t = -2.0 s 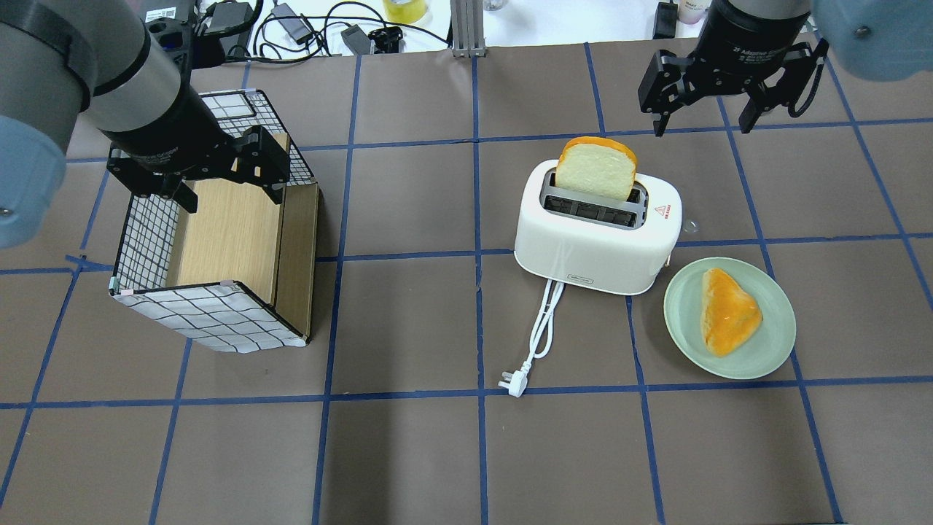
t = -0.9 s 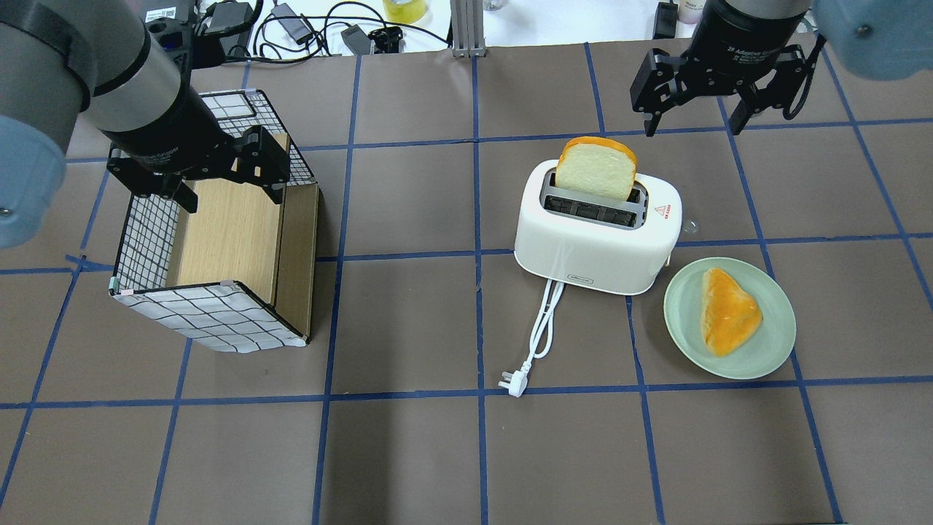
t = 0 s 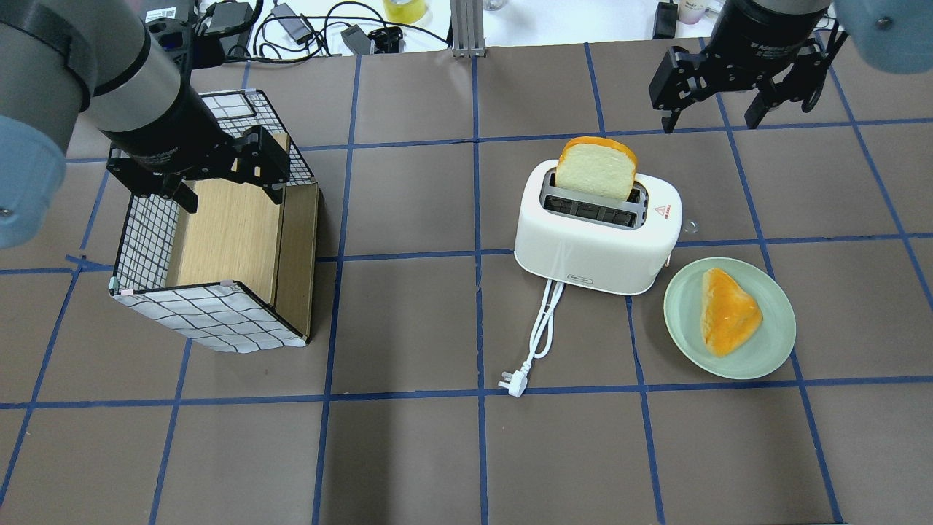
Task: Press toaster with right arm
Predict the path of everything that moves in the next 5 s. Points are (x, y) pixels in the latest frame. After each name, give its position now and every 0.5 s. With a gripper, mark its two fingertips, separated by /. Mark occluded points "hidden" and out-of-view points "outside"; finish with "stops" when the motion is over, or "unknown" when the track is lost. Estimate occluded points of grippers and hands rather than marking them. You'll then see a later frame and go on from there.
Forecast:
slice of bread: (595, 172) (595, 172) (595, 172) (595, 172) (595, 172) (595, 172) (595, 172) (595, 175) (596, 184) (595, 190) (595, 199)
clear toaster lever: (690, 227) (690, 227) (690, 227) (690, 227) (690, 227) (690, 227) (690, 227) (689, 230) (688, 240) (686, 243) (685, 247)
robot's right gripper: (670, 126)/(746, 123) (710, 128)/(749, 126) (713, 150)/(713, 150) (703, 181)/(703, 181) (694, 200)/(694, 200) (697, 207)/(697, 207) (693, 219)/(693, 219) (692, 226)/(692, 226) (687, 238)/(687, 238) stops

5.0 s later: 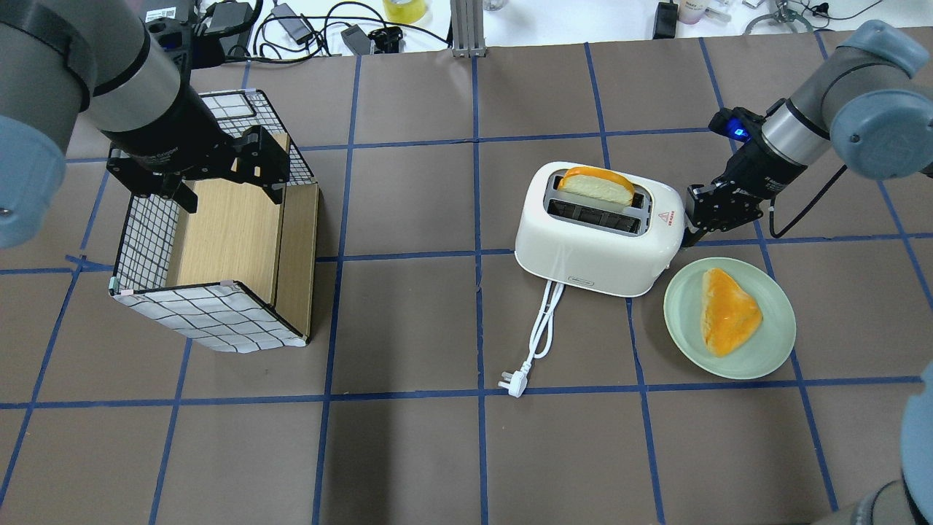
slice of bread: (595, 198) (593, 200) (594, 188) (595, 176) stops
clear toaster lever: (685, 246) (684, 247) (687, 238) (689, 229) stops
robot's right gripper: (685, 239)/(685, 239) (685, 240)/(685, 241) (699, 228)/(699, 228) (724, 202)/(724, 202) (798, 150)/(803, 151) (765, 105)/(836, 120) (693, 95)/(773, 113) (679, 100)/(761, 109) (661, 110)/(741, 116) (646, 118)/(725, 122) (663, 116)/(742, 118)

